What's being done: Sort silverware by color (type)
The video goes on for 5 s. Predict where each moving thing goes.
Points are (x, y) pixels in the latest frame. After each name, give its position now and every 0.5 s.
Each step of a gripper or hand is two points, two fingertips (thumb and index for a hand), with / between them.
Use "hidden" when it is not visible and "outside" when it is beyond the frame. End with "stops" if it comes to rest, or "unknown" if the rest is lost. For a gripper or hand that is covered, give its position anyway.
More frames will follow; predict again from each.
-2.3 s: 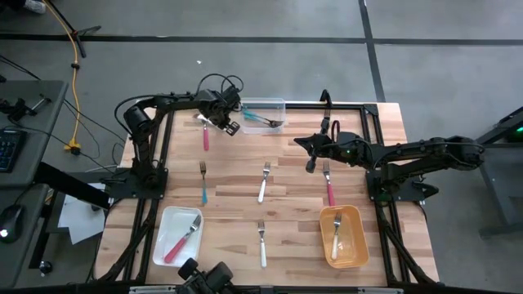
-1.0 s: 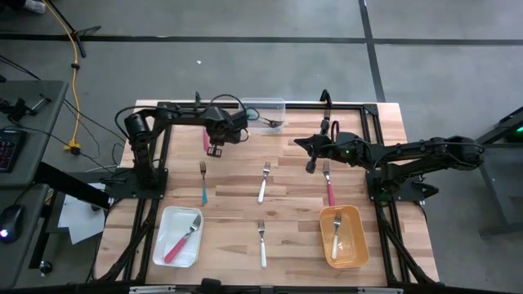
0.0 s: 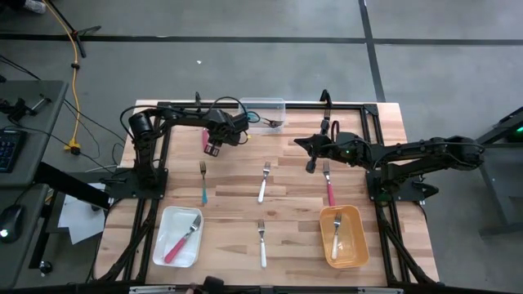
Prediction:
human hand: outside outside outside (190, 290)/(186, 280) (191, 287)/(186, 278) (189, 291)/(185, 283) outside outside (180, 285)/(174, 276) stops
robot's left gripper: (217, 135)/(216, 138) (218, 138)/(218, 138) (220, 141)/(220, 142) (218, 129)/(217, 135) (218, 126)/(218, 132) (217, 131)/(217, 134) (216, 137)/(216, 137) (216, 131)/(216, 131) (208, 122)/(208, 128) (207, 122)/(206, 127) (205, 122)/(205, 123)

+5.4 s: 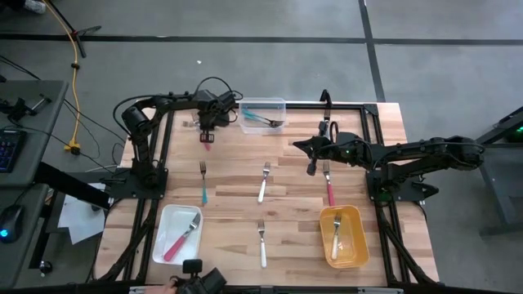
pink-handled fork: (202, 133) (200, 133) (200, 133) (200, 133) (199, 133) (199, 134) (199, 136) (198, 136) (198, 136) (201, 141) (205, 148)
white-handled fork: (201, 123) (204, 123) (203, 124) (202, 124) (200, 124) (199, 127) (199, 130) (199, 129) (199, 130) (203, 136) (208, 143)
white tray: (178, 234) (178, 234) (178, 234) (178, 234) (178, 234) (178, 235) (179, 238) (179, 238) (180, 239) (185, 245) (190, 253)
pink-handled knife: (182, 237) (182, 237) (182, 236) (182, 235) (181, 234) (182, 235) (183, 238) (183, 238) (184, 239) (189, 245) (194, 252)
human hand: (176, 288)/(172, 281) (173, 292)/(170, 286) (169, 291)/(167, 285) (164, 289)/(163, 282) (159, 288)/(160, 279) (158, 290)/(159, 283) (167, 292)/(164, 286) (166, 289)/(164, 282) (169, 291)/(166, 283) outside outside
robot's left gripper: (206, 127)/(206, 128) (211, 131)/(211, 133) (201, 119)/(204, 125) (200, 120)/(203, 125) (199, 123)/(201, 125) (197, 128)/(198, 128) (205, 130)/(205, 132) (202, 126)/(204, 131) (203, 127)/(203, 127) (209, 136)/(209, 136) (212, 137)/(212, 137)

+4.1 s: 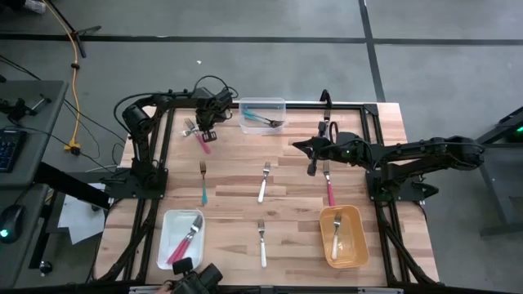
pink-handled fork: (198, 136) (202, 142) (205, 148) (205, 148) (205, 148) (208, 151) (210, 153) (212, 156) stops
white-handled fork: (199, 130) (204, 137) (208, 143) (208, 143) (208, 143) (210, 145) (212, 148) (214, 150) (216, 147) (217, 143) (222, 143)
white tray: (181, 239) (186, 247) (190, 253) stops
pink-handled knife: (185, 239) (190, 247) (194, 252) stops
robot's left gripper: (203, 128)/(203, 128) (210, 137)/(210, 137) (214, 139)/(214, 139) (222, 143)/(221, 149) (220, 145)/(219, 150) (222, 147)/(222, 149) (229, 148)/(229, 148) (230, 149)/(230, 152) (224, 148)/(225, 153) (223, 153)/(223, 153) (235, 137)/(235, 138)
robot's right gripper: (292, 144)/(292, 144) (292, 144)/(292, 144) (292, 144)/(292, 144) (292, 146)/(292, 146) (292, 146)/(292, 146) (292, 146)/(292, 146) (290, 160)/(290, 160) (282, 169)/(283, 164) stops

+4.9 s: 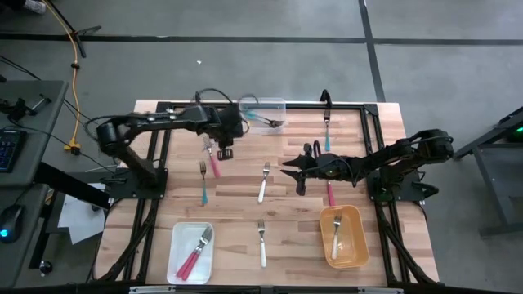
white-handled fork: (218, 140) (237, 151) (257, 161) (261, 163) (261, 164) (279, 170) (325, 208) (339, 224) hidden hidden (345, 238)
robot's left gripper: (232, 141)/(232, 143) (256, 134)/(257, 135) (262, 156)/(262, 158) (264, 160)/(264, 161) (264, 160)/(264, 163) (258, 183)/(256, 191) (241, 208)/(240, 209) (235, 215)/(235, 215) (225, 227)/(225, 227) (202, 243)/(202, 243) (196, 236)/(196, 236)
robot's right gripper: (280, 171)/(282, 165) (277, 170)/(279, 161) (268, 169)/(270, 157) (259, 173)/(260, 160) (257, 169)/(257, 168) (279, 176)/(279, 176) (326, 220)/(326, 220) (345, 238)/(345, 238) (340, 235)/(342, 234) (338, 229)/(339, 227) (328, 222)/(328, 222)

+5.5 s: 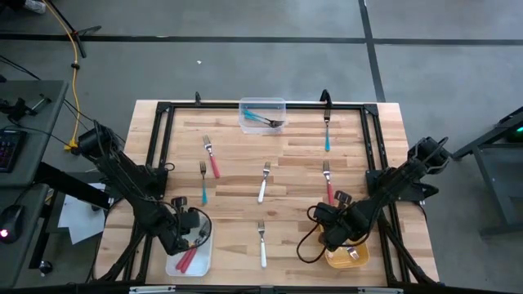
pink-handled fork: (328, 184) (328, 184) (328, 184) (318, 179) (301, 170) (286, 164) (282, 165) (282, 166) (272, 174) (263, 181) (221, 206)
robot's left gripper: (192, 226)/(192, 226) (206, 224)/(206, 224) (225, 211)/(225, 211) (231, 197)/(231, 197) (234, 186)/(234, 186) (244, 179)/(244, 182) (269, 168)/(273, 179) (283, 162)/(287, 173) (288, 164)/(289, 166) (274, 175)/(274, 178) (227, 206)/(227, 208)
robot's right gripper: (325, 218)/(325, 218) (323, 191)/(323, 191) (321, 179)/(321, 179) (325, 179)/(331, 175) (322, 179)/(322, 179) (284, 165)/(285, 165) (281, 164)/(281, 163) (282, 162)/(282, 162) (282, 162)/(282, 161) (287, 158)/(290, 150) (294, 147)/(294, 145)

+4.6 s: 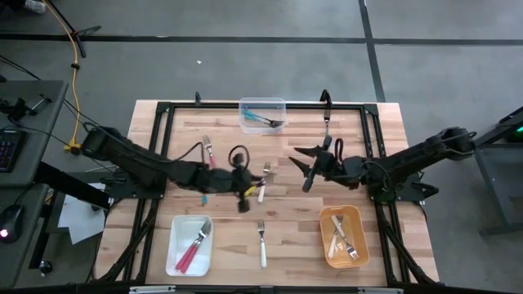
pink-handled fork: (261, 183) (211, 212) (191, 237) hidden hidden hidden hidden (189, 243) stops
robot's left gripper: (266, 180)/(266, 182) (218, 211)/(219, 213) (196, 238)/(197, 239) (193, 242)/(194, 244) (189, 247)/(190, 248) (187, 246)/(188, 247) (186, 238)/(190, 245) (205, 222)/(205, 223) (232, 206)/(232, 206) (244, 179)/(244, 179) (244, 173)/(244, 173)
robot's right gripper: (289, 157)/(293, 149) (294, 145)/(294, 145) (294, 144)/(294, 144) (294, 146)/(294, 146) (294, 147)/(294, 147) (294, 147)/(294, 147) (294, 148)/(294, 148) (295, 150)/(295, 150) (294, 156)/(294, 156) (309, 146)/(315, 143) (326, 131)/(332, 130)

